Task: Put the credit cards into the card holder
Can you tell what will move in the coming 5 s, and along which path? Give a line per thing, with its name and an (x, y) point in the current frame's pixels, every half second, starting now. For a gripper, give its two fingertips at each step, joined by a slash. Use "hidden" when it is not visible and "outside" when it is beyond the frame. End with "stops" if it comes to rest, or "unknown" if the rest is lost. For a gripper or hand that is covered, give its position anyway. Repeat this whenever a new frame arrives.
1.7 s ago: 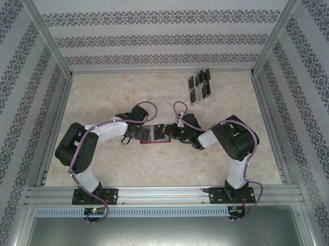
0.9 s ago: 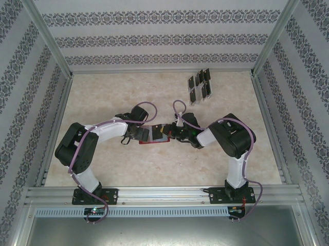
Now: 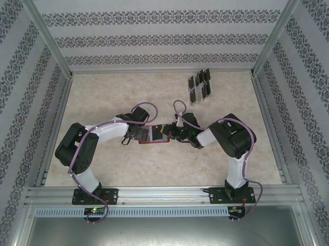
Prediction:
black credit card: (157, 132) (156, 132) (155, 133) (155, 133) (154, 133) (153, 133) stops
robot's left gripper: (124, 132)/(141, 136) (124, 133)/(141, 136) (124, 133)/(141, 136) (124, 133)/(141, 137) (124, 133)/(141, 137) (124, 133)/(141, 137) (124, 134)/(141, 137) (129, 128)/(146, 131) (141, 130)/(159, 132) stops
robot's right gripper: (161, 131)/(161, 131) (160, 132)/(160, 132) (158, 132)/(159, 132) (159, 131)/(159, 131) (157, 131)/(158, 132) (157, 132)/(157, 132) (155, 130)/(161, 133) (162, 131)/(163, 131) (164, 134)/(165, 134) stops

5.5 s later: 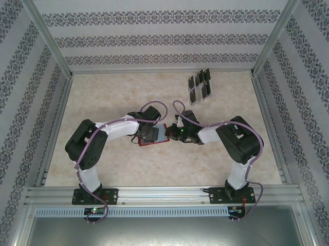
red card holder: (153, 135) (153, 135) (153, 135) (153, 135) (152, 135) (152, 135) (153, 136) (153, 136) (157, 140) (160, 142) (161, 142)
black credit card: (148, 135) (148, 135) (147, 135) (146, 136) (145, 136) (145, 136) (145, 136) (145, 136) (149, 140) (153, 142) (153, 142)
robot's left gripper: (135, 132)/(152, 135) (136, 129)/(153, 132) (136, 130)/(153, 132) (134, 131)/(151, 133) (131, 131)/(149, 133) (132, 126)/(149, 127) (120, 134)/(138, 134) (120, 136)/(138, 136) (121, 136)/(138, 136) (125, 137)/(143, 137) (130, 139)/(147, 140)
robot's right gripper: (165, 134)/(165, 134) (165, 134)/(165, 134) (165, 134)/(165, 134) (165, 134)/(165, 134) (165, 134)/(165, 134) (167, 130)/(169, 131) (159, 130)/(164, 130) (152, 124)/(158, 124) (158, 132)/(163, 132) (163, 134)/(169, 134) (163, 134)/(171, 133)

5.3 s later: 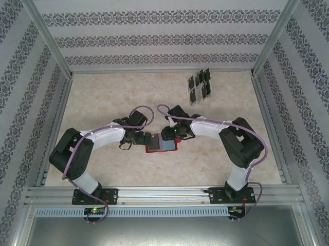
red card holder: (161, 142) (161, 142) (161, 142) (160, 144) (157, 146) (156, 147) (157, 146) (158, 145) stops
black credit card: (154, 142) (154, 142) (152, 142) (150, 144) (149, 147) (148, 148) (149, 148) (150, 148) (151, 147) stops
robot's left gripper: (129, 140)/(147, 141) (130, 140)/(147, 141) (130, 140)/(147, 141) (128, 138)/(145, 139) (123, 133)/(141, 132) (119, 133)/(137, 131) (122, 133)/(140, 131) (129, 140)/(147, 140) (129, 145)/(147, 145) (133, 140)/(150, 141) (130, 142)/(148, 143)
robot's right gripper: (164, 137)/(171, 136) (160, 137)/(167, 137) (156, 137)/(162, 137) (154, 138)/(160, 138) (150, 139)/(156, 139) (143, 145)/(149, 145) (144, 137)/(151, 137) (166, 130)/(174, 129) (179, 133)/(179, 133) (183, 138)/(184, 138) (183, 138)/(184, 138)

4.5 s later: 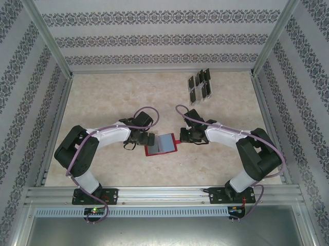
robot's left gripper: (132, 140)/(150, 142) (131, 141)/(148, 143) (130, 143)/(147, 144) (130, 137)/(148, 138) (125, 131)/(143, 130) stops
robot's right gripper: (183, 138)/(184, 138) (183, 137)/(184, 137) (180, 135)/(187, 136) (190, 99)/(198, 101) (197, 87)/(203, 87) (201, 85)/(205, 85) (204, 89)/(208, 88) stops

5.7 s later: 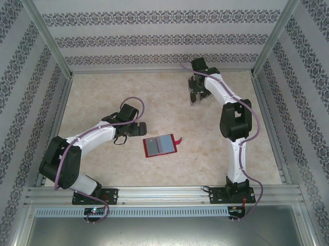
black credit card: (193, 96) (193, 96) (193, 96) (193, 96) (193, 96) (192, 94) (190, 91) (187, 92) (181, 102) (171, 133) (165, 141)
robot's left gripper: (125, 131)/(142, 130) (125, 131)/(142, 130) (125, 131)/(142, 130) (125, 131)/(142, 130) (125, 131)/(142, 130) (125, 131)/(142, 130) (125, 131)/(142, 130) (125, 129)/(143, 129) (132, 136)/(150, 137) (130, 144)/(148, 146) (129, 146)/(146, 148)
robot's right gripper: (201, 90)/(205, 89) (195, 91)/(199, 90) (193, 94)/(197, 93) (193, 96)/(197, 95) (193, 95)/(196, 95) (193, 95)/(195, 94) (194, 94)/(194, 94) (193, 87)/(193, 86) (182, 101)/(183, 101) (172, 136)/(173, 136) (166, 139)/(166, 139)

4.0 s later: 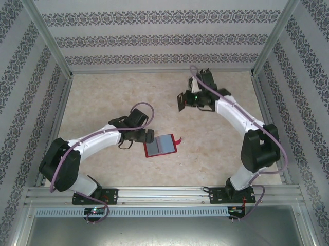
black credit card: (181, 102) (171, 133) (165, 141) (161, 143) (161, 143) (161, 143) (160, 143) (161, 144) (161, 144) (159, 144) (157, 145)
robot's left gripper: (132, 135)/(150, 137) (130, 144)/(148, 146) (129, 146)/(147, 148) stops
robot's right gripper: (183, 100)/(183, 100) (172, 136)/(173, 136) (166, 139)/(166, 139) (164, 142)/(164, 142) (164, 142)/(164, 143) (165, 142)/(165, 142) (164, 143)/(164, 143) (163, 143)/(164, 143) (164, 144)/(164, 144) (162, 145)/(162, 145) (160, 145)/(160, 145)

